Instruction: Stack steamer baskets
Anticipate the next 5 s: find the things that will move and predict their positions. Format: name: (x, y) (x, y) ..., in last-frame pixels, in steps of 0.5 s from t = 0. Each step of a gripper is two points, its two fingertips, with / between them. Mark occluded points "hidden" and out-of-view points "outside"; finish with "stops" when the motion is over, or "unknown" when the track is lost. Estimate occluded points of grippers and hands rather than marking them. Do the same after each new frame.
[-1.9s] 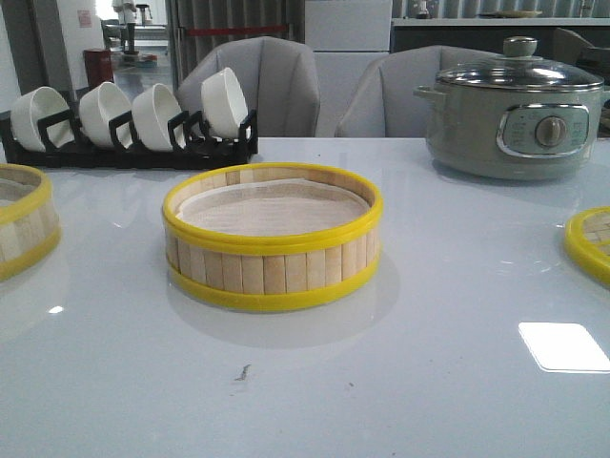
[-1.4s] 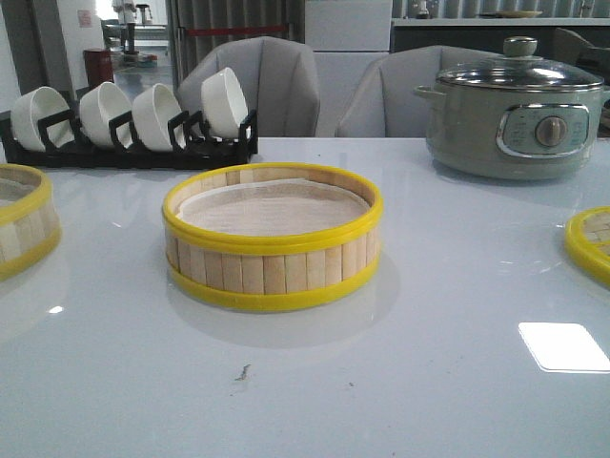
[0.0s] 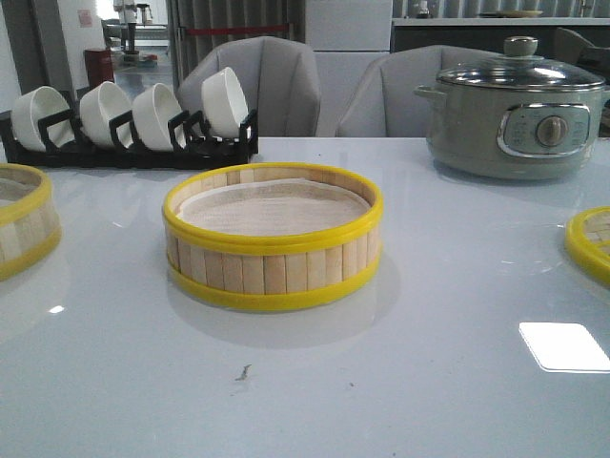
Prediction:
yellow-rimmed bamboo steamer basket: (19, 219) (19, 219) (19, 219) (19, 219) (19, 219) (19, 219) (19, 219) (19, 219) (19, 219) (41, 213) (132, 187)
left gripper: outside outside outside outside outside outside outside (7, 193)/(66, 203) (5, 210)/(52, 223) (49, 215)/(72, 225) (176, 176)/(200, 185)

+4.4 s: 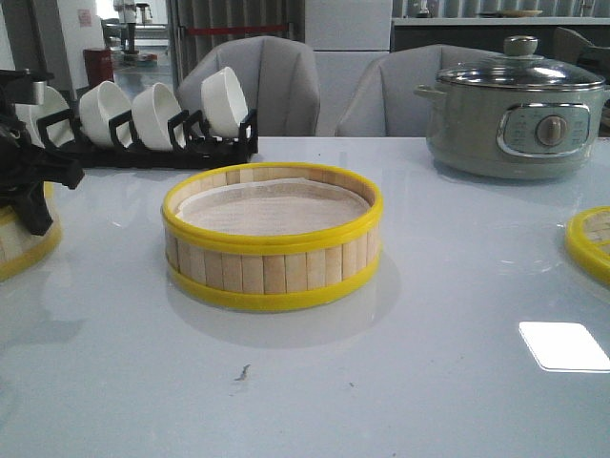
yellow-rimmed bamboo steamer basket: (19, 219) (110, 193) (201, 167) (242, 169) (270, 177) stops
left gripper: (17, 224)/(41, 235) (145, 185)/(169, 195) (272, 147)/(296, 155) (323, 159)/(348, 169) (355, 183)/(381, 195) (340, 178)/(393, 197) (341, 153)/(403, 171) outside outside outside outside

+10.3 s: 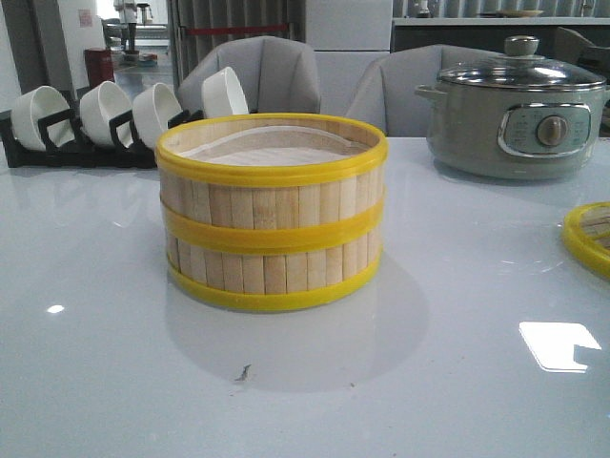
yellow-rimmed woven steamer lid: (593, 238) (589, 203) (526, 170) (385, 139) (274, 119) (271, 134) stops
right gripper: outside outside (544, 136)/(550, 135) (389, 101)/(407, 99) (267, 78)/(295, 75) (260, 97)/(288, 94) (251, 99)/(293, 95) outside outside outside outside

